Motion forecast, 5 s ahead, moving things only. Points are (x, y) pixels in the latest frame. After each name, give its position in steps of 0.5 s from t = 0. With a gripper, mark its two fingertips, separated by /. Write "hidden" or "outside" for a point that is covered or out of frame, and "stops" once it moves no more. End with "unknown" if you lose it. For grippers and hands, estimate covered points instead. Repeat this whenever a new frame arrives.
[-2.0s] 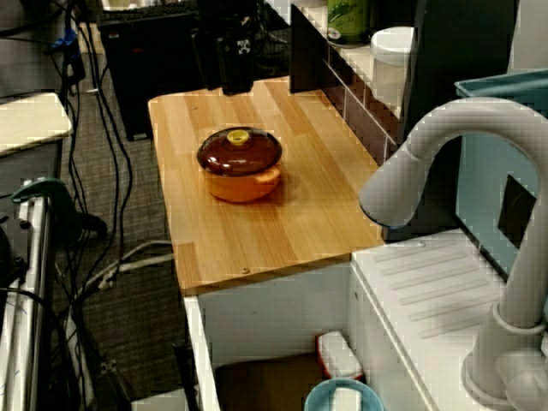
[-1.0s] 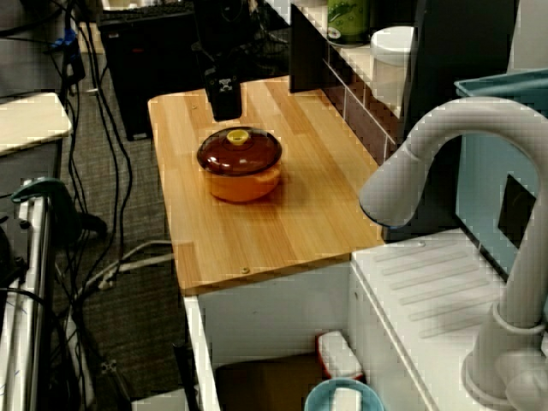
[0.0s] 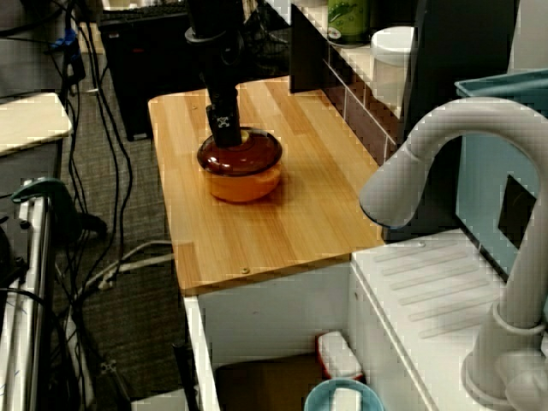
dark transparent lid with yellow knob: (240, 152) (240, 152) (241, 152) (239, 151) (235, 106) (232, 51) (233, 33) (236, 25) (238, 42) (242, 51) (227, 65)
black robot gripper: (229, 144)/(226, 118) (233, 154)/(230, 127) (245, 150)/(237, 132) (248, 145)/(239, 134) (245, 101)/(237, 92) (242, 47)/(234, 40) (243, 29)/(235, 23) (245, 21)/(238, 14) (248, 36)/(240, 29) (250, 44)/(241, 37) (234, 59)/(226, 52)

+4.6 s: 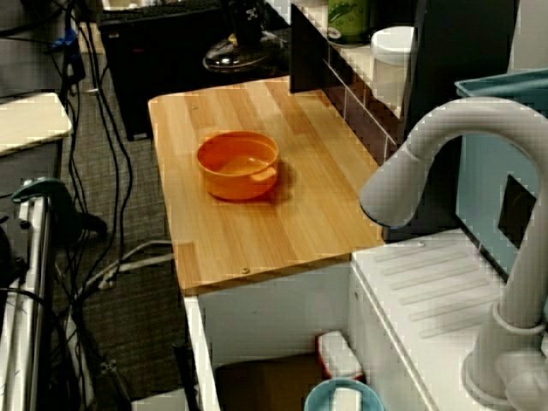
dark transparent lid with yellow knob: (242, 53) (225, 71) (214, 102) (218, 111) stops
black robot gripper: (250, 45)/(241, 39) (232, 65)/(224, 58) (221, 95)/(214, 88) (230, 103)/(219, 93) (239, 104)/(222, 90) (236, 87)/(218, 78) (241, 94)/(223, 83) (237, 116)/(221, 101) (235, 137)/(220, 118) (240, 147)/(226, 127) (242, 156)/(228, 136)

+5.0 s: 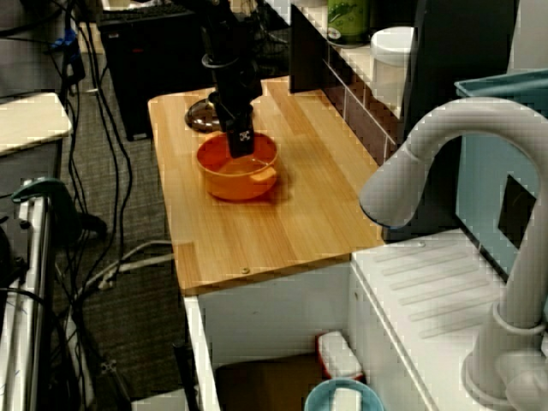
orange pot: (238, 165) (235, 161) (232, 134) (236, 62) (235, 33) (232, 29) (230, 35) (228, 41) (227, 48) (229, 46) (233, 36)
black robot gripper: (242, 156)/(228, 136) (232, 152)/(221, 139) (225, 129)/(217, 122) (229, 53)/(220, 48) (228, 21)/(221, 15) (230, 19)/(223, 10) (233, 25)/(225, 15) (235, 32)/(228, 20) (235, 39)/(227, 26) (237, 38)/(229, 24) (240, 28)/(233, 16)

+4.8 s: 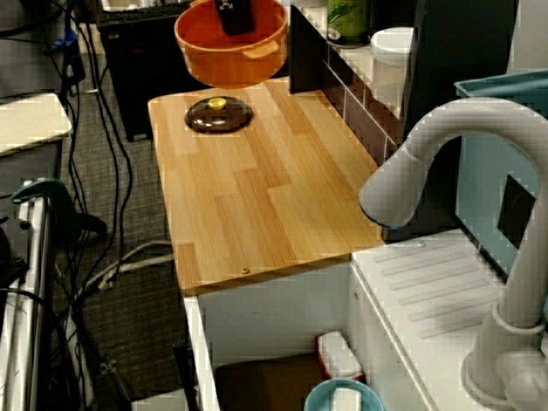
orange pot: (231, 41) (235, 28) (239, 23) (243, 21) (243, 20) (242, 19) (241, 18) (241, 17) (243, 15) (242, 11) (229, 6)
black robot gripper: (239, 33)/(231, 21) (242, 21)/(235, 9) (245, 16)/(237, 6) (248, 15)/(240, 4) (248, 14)/(240, 4) (247, 13)/(239, 3) (245, 12)/(237, 3) (245, 12)/(238, 3) (246, 9)/(238, 1) (247, 6)/(239, 0) outside

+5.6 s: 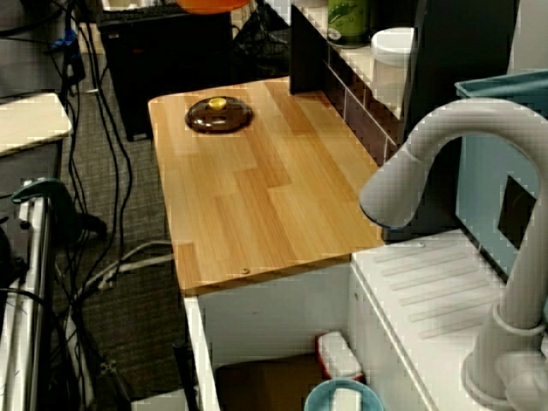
orange pot: (212, 0) (224, 4) (236, 7) (248, 17) (249, 46) (261, 86) (263, 115) (252, 145) (245, 164) stops
black robot gripper: outside outside outside (235, 13)/(227, 8) (235, 45)/(227, 38) (245, 83)/(237, 76) (248, 111)/(240, 103) (238, 139)/(229, 131) (233, 160)/(217, 143) (230, 147)/(209, 127) (223, 120)/(202, 105)

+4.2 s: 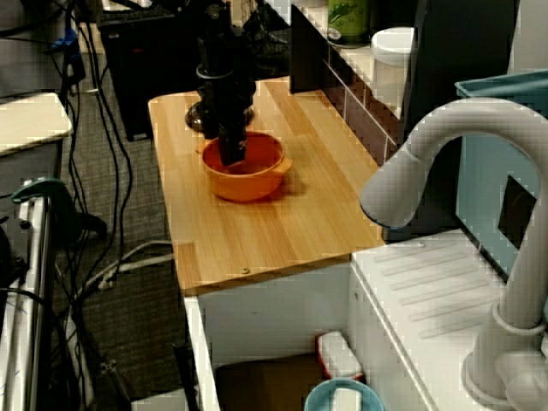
dark transparent lid with yellow knob: (219, 115) (219, 115) (219, 115) (219, 115) (219, 115) (219, 115) (220, 115) (220, 112) (222, 102) (224, 89) (223, 96)
black robot gripper: (234, 164)/(212, 140) (227, 136)/(206, 118) (221, 109)/(200, 97) (213, 93)/(194, 84) (214, 98)/(198, 87) (217, 109)/(202, 94) (216, 115)/(206, 103) (215, 110)/(208, 101) (217, 98)/(210, 91) (218, 86)/(211, 80) (215, 90)/(209, 84)

